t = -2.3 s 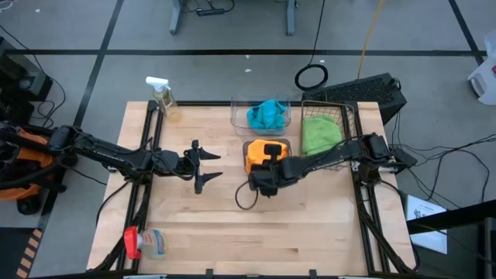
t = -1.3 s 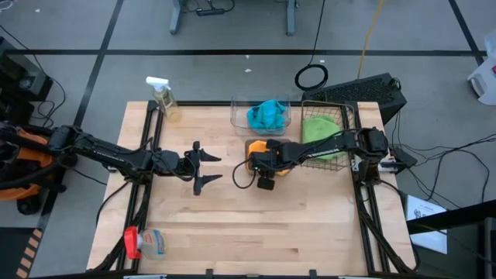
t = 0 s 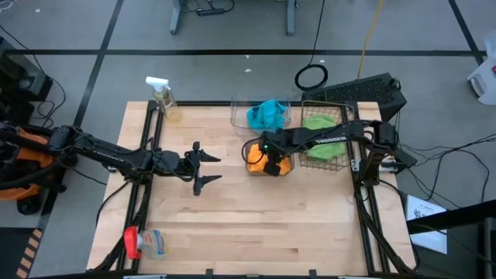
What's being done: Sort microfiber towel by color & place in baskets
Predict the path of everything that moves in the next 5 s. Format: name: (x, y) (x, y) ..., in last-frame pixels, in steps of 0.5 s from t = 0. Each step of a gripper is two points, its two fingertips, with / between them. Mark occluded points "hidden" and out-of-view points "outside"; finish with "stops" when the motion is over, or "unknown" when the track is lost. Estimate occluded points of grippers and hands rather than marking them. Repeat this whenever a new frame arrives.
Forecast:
robot's left gripper: (221, 161)/(222, 176) (221, 161)/(222, 176) (221, 161)/(222, 177) (221, 161)/(222, 176) (222, 163)/(223, 173) (223, 160)/(224, 160) (219, 150)/(220, 151) (214, 155)/(215, 155) (214, 155)/(214, 156) (213, 157)/(213, 158) (208, 156)/(208, 156)
robot's right gripper: (270, 157)/(270, 156) (267, 161)/(267, 160) (268, 164)/(272, 151) (273, 170)/(275, 156) (282, 183)/(282, 180) (288, 176)/(288, 175) (291, 172)/(291, 172) (294, 174)/(294, 174) (296, 176)/(296, 176) (299, 175)/(299, 175) (301, 175)/(301, 175)

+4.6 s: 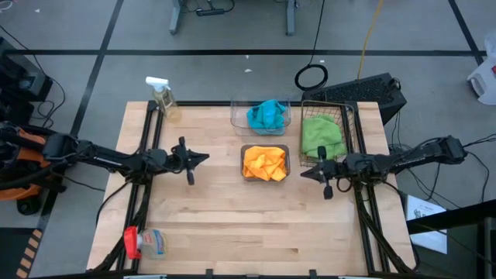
robot's left gripper: (210, 157)/(210, 157) (208, 157)/(208, 157) (207, 157)/(207, 157) (206, 157)/(206, 157) (206, 159)/(206, 159) (204, 159)/(204, 159) (203, 159)/(203, 159) (201, 161)/(201, 161) (197, 162)/(197, 162) stops
robot's right gripper: (300, 175)/(300, 175) (302, 175)/(302, 174) (303, 176)/(303, 176) (306, 175)/(306, 175) (309, 173)/(309, 173) stops

